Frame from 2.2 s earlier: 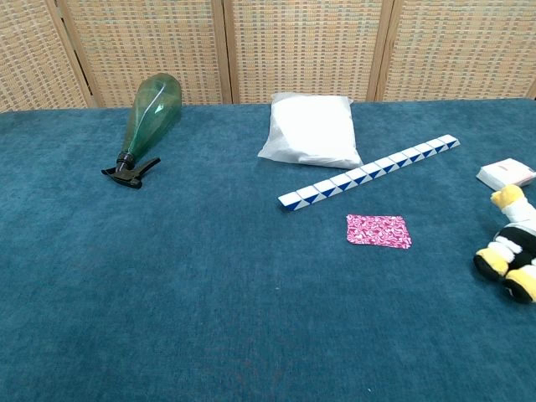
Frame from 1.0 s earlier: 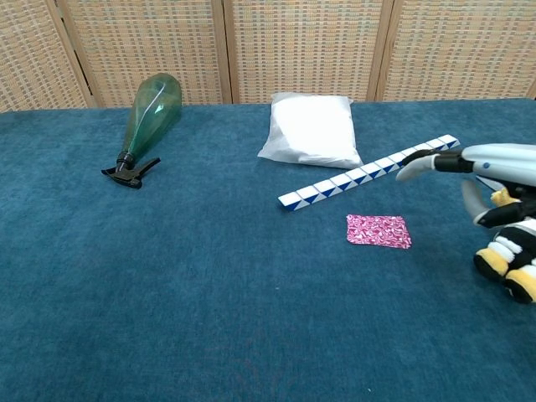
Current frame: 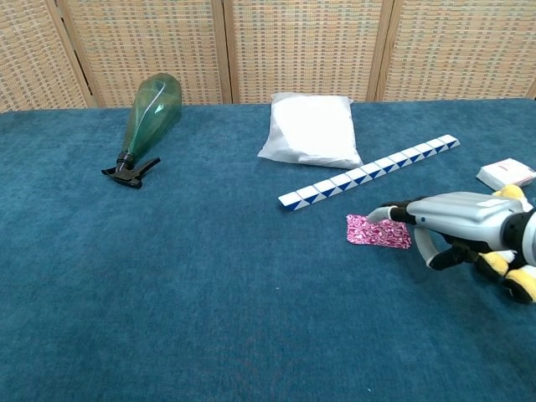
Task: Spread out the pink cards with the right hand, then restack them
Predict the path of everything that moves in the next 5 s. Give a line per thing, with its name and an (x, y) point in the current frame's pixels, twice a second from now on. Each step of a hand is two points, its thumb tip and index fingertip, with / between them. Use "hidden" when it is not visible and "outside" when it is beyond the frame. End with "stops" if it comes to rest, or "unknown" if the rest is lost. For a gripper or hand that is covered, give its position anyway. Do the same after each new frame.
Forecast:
pink patterned card: (379, 231) (376, 246) (374, 266) stops
pink patterned card: (379, 231) (377, 236) (377, 238) (377, 238) (376, 236) (368, 234) (345, 236) (313, 243) (294, 250) stops
five-fingered robot hand: (418, 229)/(368, 219) (425, 260)/(369, 252) (441, 314)/(365, 304) (425, 257)/(360, 247) (413, 250)/(356, 242) (396, 251)/(345, 243) (367, 251)/(319, 243) (332, 258)/(287, 250) (305, 264)/(260, 254) (331, 222)/(291, 172) (372, 223)/(345, 176)

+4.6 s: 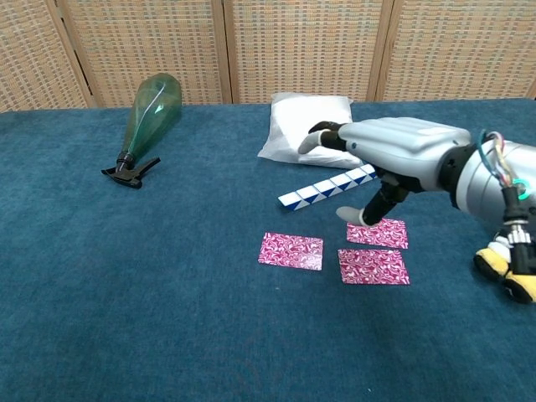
pink patterned card: (377, 231) (377, 231) (377, 231) (377, 231) (377, 231) (377, 231) (376, 231) (376, 231) (374, 230) (368, 226) (351, 218)
five-fingered robot hand: (338, 212)/(300, 152) (381, 226)/(357, 182) (379, 237)/(359, 186) (378, 244)/(363, 196) (379, 245)/(369, 207) (380, 248)/(372, 211) (379, 249)/(372, 215) (379, 249)/(372, 216) (378, 248)/(370, 215) (372, 244)/(366, 210) (356, 236)/(349, 201)

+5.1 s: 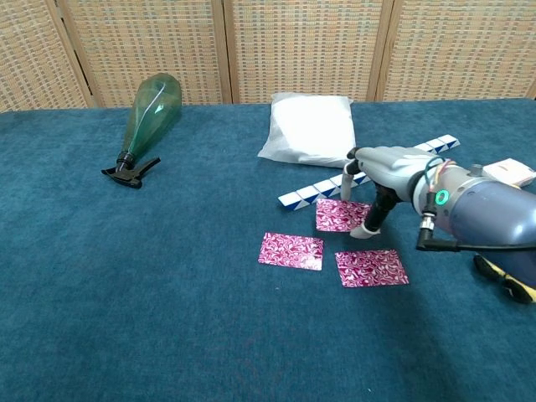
pink patterned card: (347, 216) (305, 231) (292, 239) (292, 240) (292, 250) stops
five-fingered robot hand: (352, 234)/(345, 199) (308, 250)/(302, 214) (295, 257)/(291, 221) (294, 255)/(291, 224) (296, 263)/(293, 232) (298, 265)/(292, 224) (314, 261)/(302, 216) (350, 277)/(332, 231) (358, 287)/(338, 242) (362, 287)/(342, 244) (365, 288)/(343, 244)

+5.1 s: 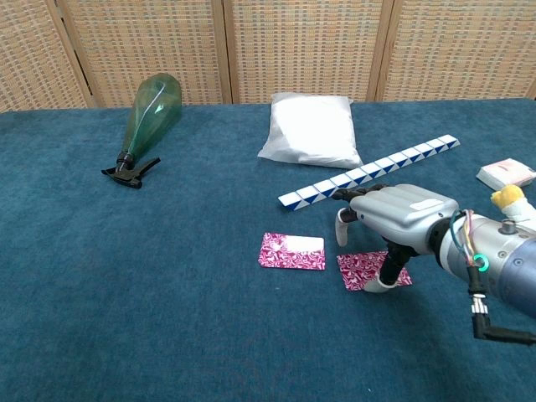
pink patterned card: (374, 271) (374, 271) (375, 270) (375, 269) (370, 265) (362, 256) (336, 250) (310, 244) (299, 241) (288, 242) (282, 243)
five-fingered robot hand: (365, 288)/(343, 245) (368, 291)/(344, 249) (368, 292)/(345, 251) (368, 291)/(347, 252) (363, 286)/(344, 248) (354, 275)/(337, 238) (326, 267)/(312, 231) (298, 261)/(289, 226) (287, 258)/(279, 224) (276, 259)/(269, 225) (272, 258)/(261, 215)

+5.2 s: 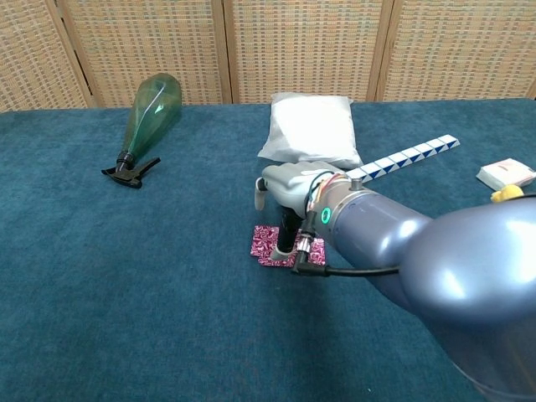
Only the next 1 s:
five-fingered robot hand: (271, 257)/(259, 209) (314, 223)/(293, 166) outside

